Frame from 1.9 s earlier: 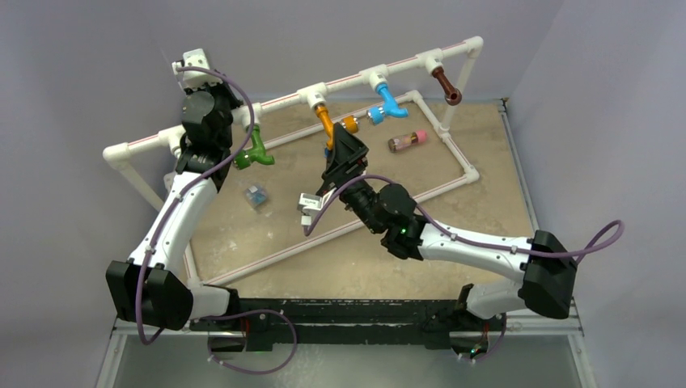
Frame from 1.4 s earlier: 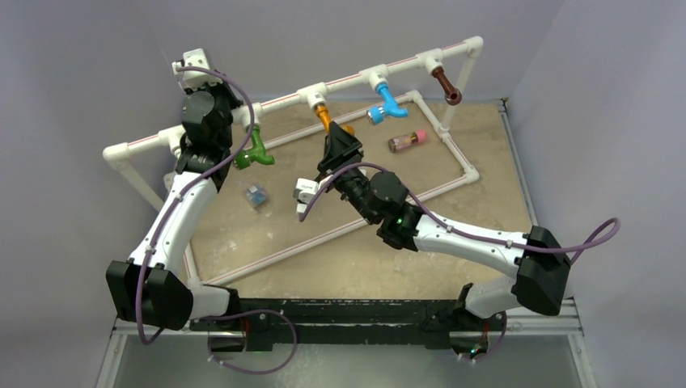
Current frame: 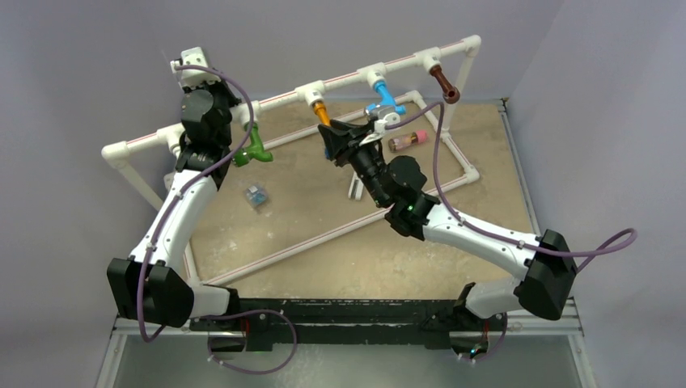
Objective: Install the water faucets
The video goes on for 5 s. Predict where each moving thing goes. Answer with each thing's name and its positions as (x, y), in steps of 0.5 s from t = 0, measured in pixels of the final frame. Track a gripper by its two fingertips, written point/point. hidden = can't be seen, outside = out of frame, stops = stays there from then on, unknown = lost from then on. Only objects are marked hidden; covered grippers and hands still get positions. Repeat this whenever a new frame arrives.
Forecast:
robot's right gripper: (323, 122)/(330, 119) (324, 114)/(351, 106) (324, 136)/(357, 111) (313, 146)/(342, 122) (323, 127)/(337, 119) (322, 125)/(330, 123) (319, 122)/(324, 124) (320, 122)/(321, 126) (316, 117)/(318, 130) (322, 137)/(329, 149) (344, 145)/(372, 137)

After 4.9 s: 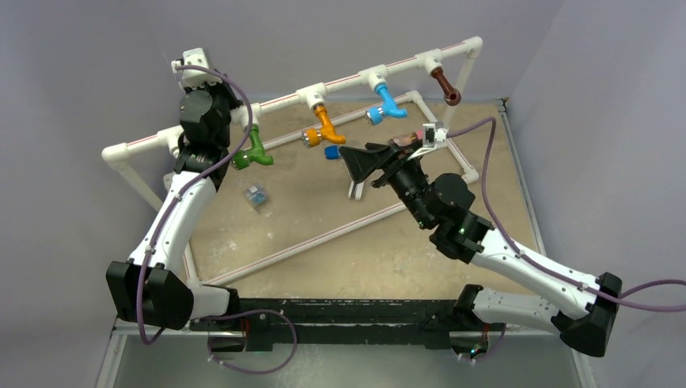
robot's right gripper: (342, 146)/(366, 142) (349, 154)/(379, 121) (334, 165)/(341, 138) (318, 148)/(321, 126) (322, 127)/(324, 123) (320, 125)/(327, 121) (325, 119)/(330, 121) (318, 120)/(319, 123) (307, 133)/(307, 143) (325, 146)/(329, 151) (346, 151)/(368, 137)

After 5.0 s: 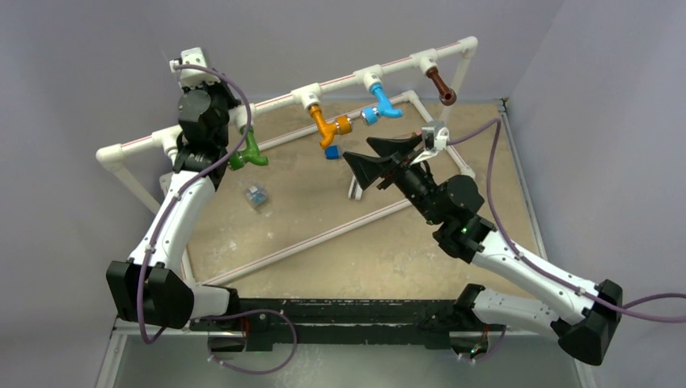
robot's right gripper: (346, 151)/(367, 138) (348, 161)/(372, 129) (330, 156)/(338, 132) (324, 136)/(327, 117) (328, 125)/(329, 120) (319, 129)/(325, 123) (309, 131)/(316, 131) (311, 130)/(311, 133) (310, 132)/(312, 141) (317, 157)/(325, 155) (337, 150)/(362, 122)

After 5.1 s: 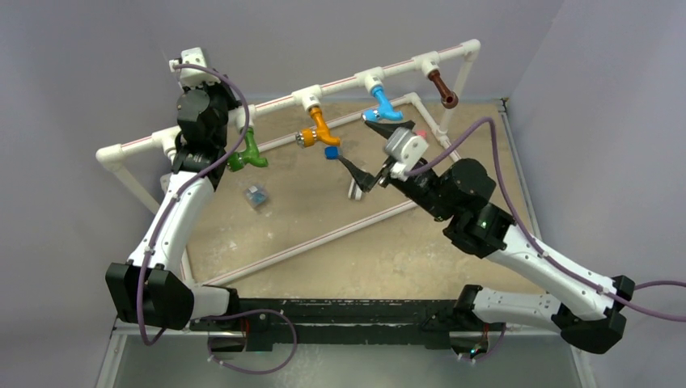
robot's right gripper: (338, 154)/(363, 121) (330, 164)/(337, 138) (315, 153)/(317, 132) (314, 130)/(315, 124) (315, 125)/(322, 120) (321, 124)/(327, 123) (324, 128)/(324, 131) (328, 139)/(329, 148) (332, 148)/(353, 143) (354, 140)/(383, 109) (344, 160)/(353, 131)

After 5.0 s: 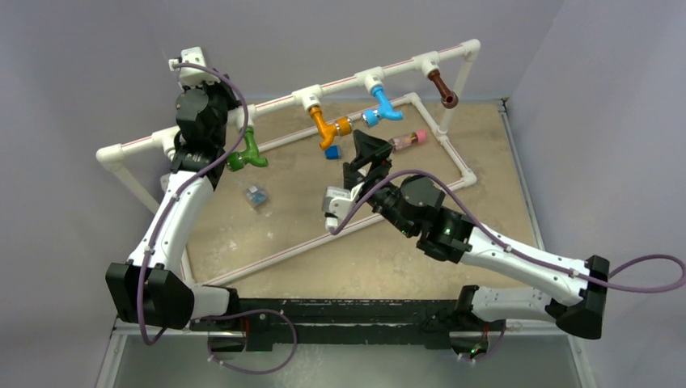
robot's right gripper: (344, 161)/(354, 131) (333, 147)/(335, 126) (329, 131)/(331, 115) (330, 126)/(334, 116) (312, 135)/(325, 127) (307, 133)/(314, 135) (308, 131)/(312, 137) (314, 133)/(319, 141) (342, 126)/(355, 123) (340, 132)/(369, 104) (338, 170)/(344, 141)

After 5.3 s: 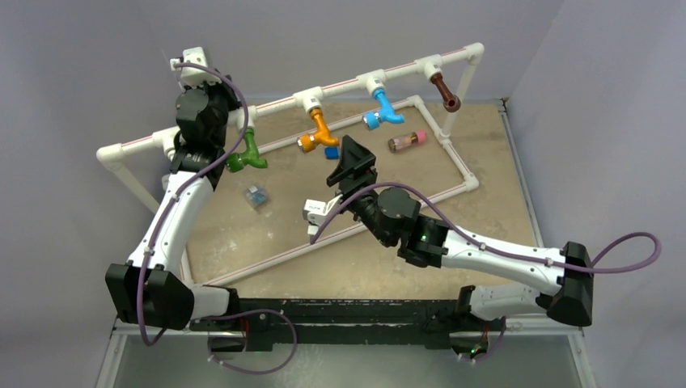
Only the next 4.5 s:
robot's right gripper: (342, 159)/(343, 137) (322, 149)/(320, 131) (317, 135)/(316, 127) (316, 130)/(319, 126) (319, 129)/(326, 127) (324, 128)/(326, 131) (316, 134)/(317, 143) (328, 145)/(339, 149) (330, 140)/(359, 125) (323, 166)/(342, 132)

